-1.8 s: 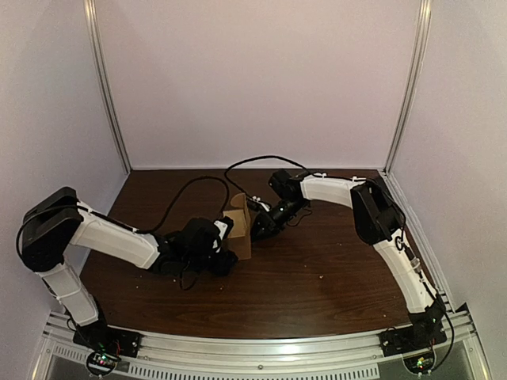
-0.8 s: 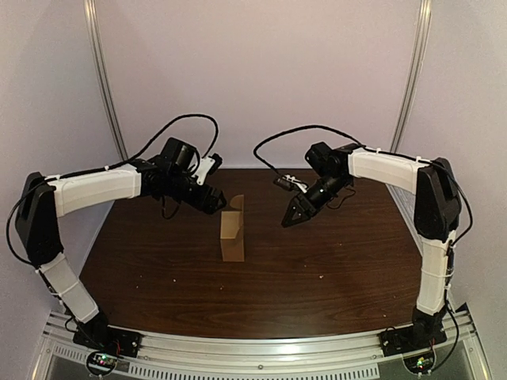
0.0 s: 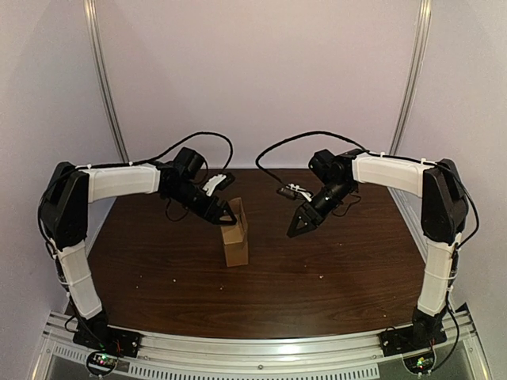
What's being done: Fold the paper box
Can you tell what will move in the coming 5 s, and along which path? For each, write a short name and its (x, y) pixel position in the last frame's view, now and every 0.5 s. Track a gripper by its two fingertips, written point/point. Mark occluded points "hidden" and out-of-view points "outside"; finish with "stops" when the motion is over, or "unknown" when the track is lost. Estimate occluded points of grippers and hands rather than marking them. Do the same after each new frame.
brown cardboard box: (235, 237) (234, 245) (234, 245) (234, 245) (234, 245) (235, 247) (235, 249) (233, 252) stops
left gripper: (234, 224)/(236, 221) (218, 247)/(220, 244) (210, 227)/(212, 223) (209, 220)/(211, 216) (214, 220)/(217, 216) (216, 218)/(219, 215) (219, 218)/(223, 215) stops
right gripper: (290, 237)/(287, 235) (290, 238)/(287, 236) (274, 239)/(271, 230) (264, 242)/(261, 231) (268, 248)/(264, 237) (265, 240)/(261, 232) (260, 243)/(255, 233) (257, 253)/(253, 242) (253, 253)/(249, 242) stops

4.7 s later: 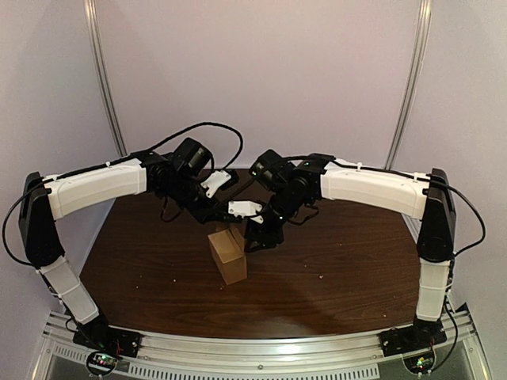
left gripper: (221, 220)/(225, 217) (221, 222)/(225, 219) (220, 224)/(224, 221) (220, 226)/(224, 223) (220, 226)/(224, 223) (220, 226)/(224, 223) (220, 227)/(224, 224) (220, 227)/(224, 224) (220, 228)/(224, 225) stops
right gripper: (248, 253)/(245, 241) (251, 253)/(249, 242) (255, 253)/(253, 244) (258, 253)/(257, 246) (257, 250)/(255, 245) (268, 243)/(265, 239) (260, 250)/(257, 246) (253, 253)/(250, 249) (251, 256)/(249, 253) stops

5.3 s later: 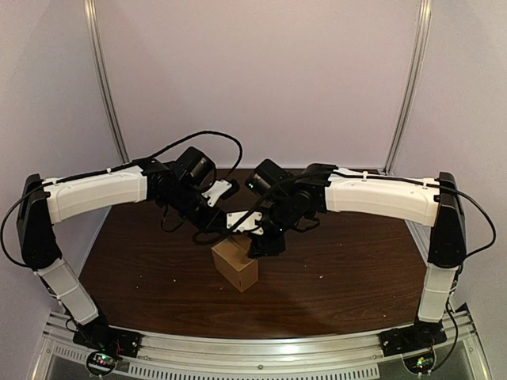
left gripper: (223, 233)/(227, 230) (225, 235)/(229, 232) (225, 237)/(229, 234) (223, 239)/(227, 235) (222, 241)/(225, 237) stops

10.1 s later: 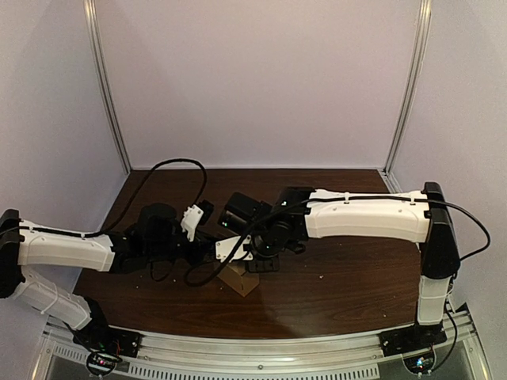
brown cardboard box: (235, 269) (234, 268) (232, 267) (228, 267) (223, 270) (223, 272) (223, 272) (222, 273) stops
left gripper: (219, 245)/(221, 241) (218, 245)/(219, 241) (216, 245)/(217, 241) (213, 247)/(213, 243) (209, 251)/(209, 247) (201, 247)/(194, 238) (198, 229)/(189, 221) (200, 239)/(196, 232) (202, 248)/(202, 242) (203, 252)/(206, 247) (205, 253)/(208, 248)
right gripper: (249, 272)/(246, 269) (248, 273)/(245, 270) (246, 274)/(244, 270) (242, 272)/(240, 268) (239, 274)/(236, 270) (239, 268)/(236, 264) (259, 258)/(256, 254) (245, 267)/(242, 263) (232, 276)/(228, 272) (227, 280)/(224, 276) (228, 280)/(225, 276)

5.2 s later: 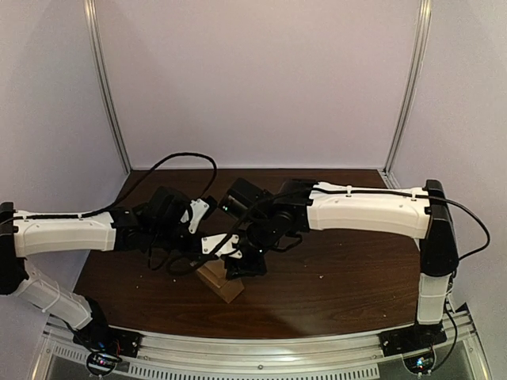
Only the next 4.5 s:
left gripper: (207, 253)/(209, 248) (203, 237)/(204, 232) (203, 250)/(206, 245) (200, 256)/(203, 251) (206, 255)/(209, 250) (198, 248)/(202, 243) (182, 250)/(184, 245) (188, 254)/(189, 250) (190, 245)/(191, 240) (198, 238)/(198, 233)
right gripper: (228, 279)/(226, 276) (227, 283)/(224, 279) (225, 275)/(222, 272) (222, 277)/(219, 273) (224, 273)/(221, 269) (226, 265)/(223, 261) (236, 253)/(233, 250) (219, 259)/(216, 256) (214, 264)/(211, 261) (219, 270)/(216, 266)

